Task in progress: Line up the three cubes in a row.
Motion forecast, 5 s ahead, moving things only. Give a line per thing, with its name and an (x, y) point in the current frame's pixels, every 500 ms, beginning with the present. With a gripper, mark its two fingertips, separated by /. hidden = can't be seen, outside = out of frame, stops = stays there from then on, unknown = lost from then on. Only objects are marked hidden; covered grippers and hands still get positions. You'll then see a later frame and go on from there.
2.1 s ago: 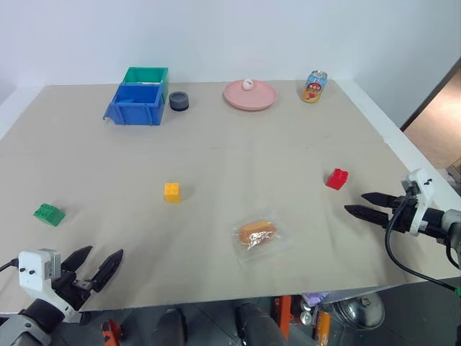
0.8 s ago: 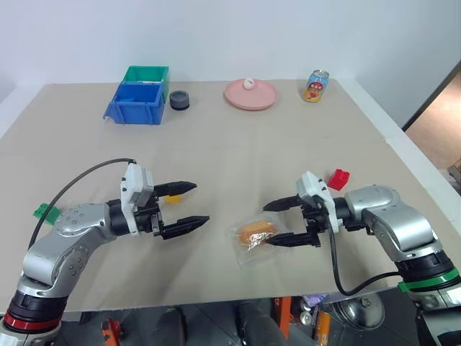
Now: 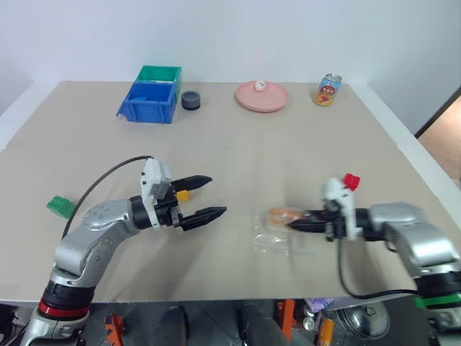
bread bun in clear wrapper: (282, 226) (375, 170) (402, 159) (396, 165) (389, 171) stops
left gripper: (212, 179)/(227, 208) (241, 172)/(254, 202) (252, 173)/(265, 204) (253, 175)/(267, 206) (254, 177)/(268, 208) (257, 180)/(270, 211) (260, 177)/(273, 210) (259, 177)/(272, 208) (258, 174)/(273, 205) (256, 171)/(271, 201) (252, 169)/(268, 199)
right gripper: (291, 216)/(287, 225) (385, 167)/(380, 171) (409, 153)/(399, 157) (398, 152)/(378, 158) (387, 151)/(357, 159) (368, 182)/(337, 188) (351, 196)/(321, 197) (348, 191)/(319, 192) (354, 182)/(325, 184) (361, 178)/(333, 183) (351, 178)/(322, 182)

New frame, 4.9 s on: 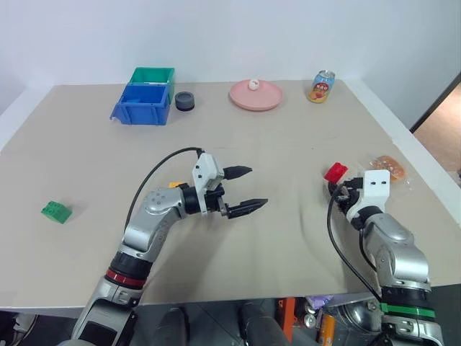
red cube: (336, 173) (336, 173) (336, 173) (336, 173) (336, 173) (340, 174) (343, 176) (342, 169) (329, 146) (304, 177) (278, 209)
left gripper: (252, 169)/(268, 200) (253, 168)/(269, 198) (250, 166)/(267, 195) (249, 164)/(267, 192) (249, 164)/(267, 192) (249, 164)/(266, 192) (249, 164)/(266, 192) (246, 164)/(263, 192) (232, 164)/(249, 192) (200, 180)/(215, 210) (167, 196)/(182, 228)
right gripper: (358, 178)/(329, 182) (323, 180)/(294, 184) (299, 177)/(275, 182) (319, 179)/(292, 183) (344, 177)/(311, 180) (348, 176)/(321, 178) (353, 175)/(330, 176) (352, 169)/(333, 169) (339, 147)/(320, 148) (310, 175)/(299, 182) (281, 202)/(279, 217)

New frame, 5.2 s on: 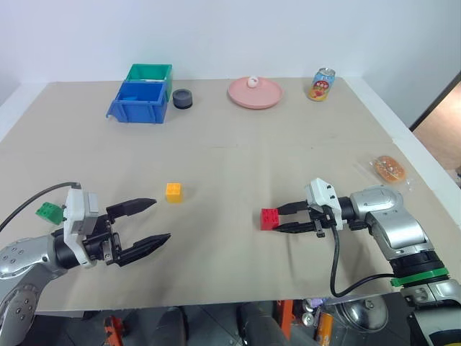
green cube: (55, 212) (55, 212) (55, 212) (55, 212) (55, 212) (55, 212) (55, 212) (57, 209) (61, 206) (71, 202) (118, 194)
left gripper: (156, 201)/(171, 234) (163, 193)/(176, 226) (164, 192)/(177, 225) (164, 188)/(177, 221) (150, 195)/(169, 216) (101, 224)/(132, 215) (48, 230)/(86, 220) (38, 215)/(77, 212) (46, 206)/(78, 203) (61, 198)/(85, 195) (112, 189)/(135, 193)
right gripper: (271, 211)/(272, 228) (268, 212)/(269, 230) (266, 217)/(268, 236) (271, 214)/(274, 238) (285, 194)/(289, 221) (273, 160)/(275, 187) (251, 164)/(254, 193) (248, 167)/(251, 197) (250, 167)/(251, 196) (252, 164)/(252, 194) (254, 161)/(254, 191)

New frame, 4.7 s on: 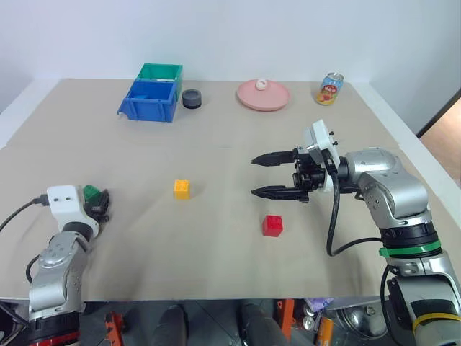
green cube: (91, 195) (142, 193) (187, 197) (208, 202) (213, 203) (216, 206) (217, 210) (216, 219) stops
left gripper: (82, 191)/(107, 190) (138, 187)/(159, 196) (185, 189)/(203, 205) (205, 193)/(222, 209) (210, 194)/(228, 209) (213, 198)/(231, 212) (214, 202)/(233, 216) (214, 211)/(233, 226) stops
right gripper: (251, 162)/(251, 192) (257, 161)/(257, 190) (264, 159)/(263, 189) (269, 160)/(267, 190) (268, 161)/(266, 191) (266, 163)/(264, 193) (263, 165)/(261, 196) (254, 169)/(254, 199) (250, 172)/(252, 202) (263, 176)/(266, 206) (271, 180)/(274, 210)

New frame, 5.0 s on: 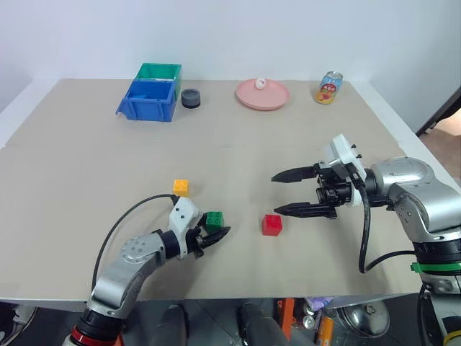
yellow cube: (177, 190) (177, 190) (177, 190) (177, 190) (177, 190) (177, 190) (177, 190) (177, 190) (179, 187) (175, 185) (161, 199)
left gripper: (212, 213)/(230, 227) (211, 210)/(230, 225) (218, 208)/(235, 226) (214, 204)/(234, 222) (200, 179)/(222, 196) (155, 180)/(180, 190) (148, 194)/(173, 205) (173, 190)/(195, 203) (172, 183)/(193, 189) (166, 182)/(187, 188) (157, 194)/(175, 205)
right gripper: (271, 180)/(274, 210) (274, 181)/(276, 210) (272, 177)/(274, 207) (272, 175)/(274, 205) (272, 175)/(274, 205) (269, 172)/(271, 203) (267, 169)/(269, 200) (266, 171)/(267, 203) (268, 171)/(268, 202) (268, 167)/(267, 198) (271, 167)/(271, 199)

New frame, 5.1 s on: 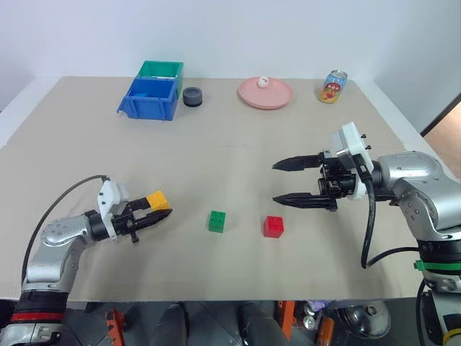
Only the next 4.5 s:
yellow cube: (158, 202) (172, 214) (160, 213) (161, 219) (174, 215) stops
left gripper: (156, 197)/(172, 210) (173, 208)/(184, 225) (163, 207)/(171, 224) (164, 213)/(171, 231) (176, 209)/(184, 226) (180, 209)/(187, 226) (179, 208)/(185, 225) (189, 202)/(189, 231) (194, 190)/(192, 221) (143, 136)/(164, 144)
right gripper: (272, 167)/(272, 199) (278, 169)/(278, 202) (281, 172)/(281, 206) (286, 176)/(287, 210) (286, 175)/(287, 209) (286, 175)/(286, 209) (286, 175)/(286, 209) (287, 171)/(288, 205) (287, 167)/(288, 200) (295, 148)/(285, 172)

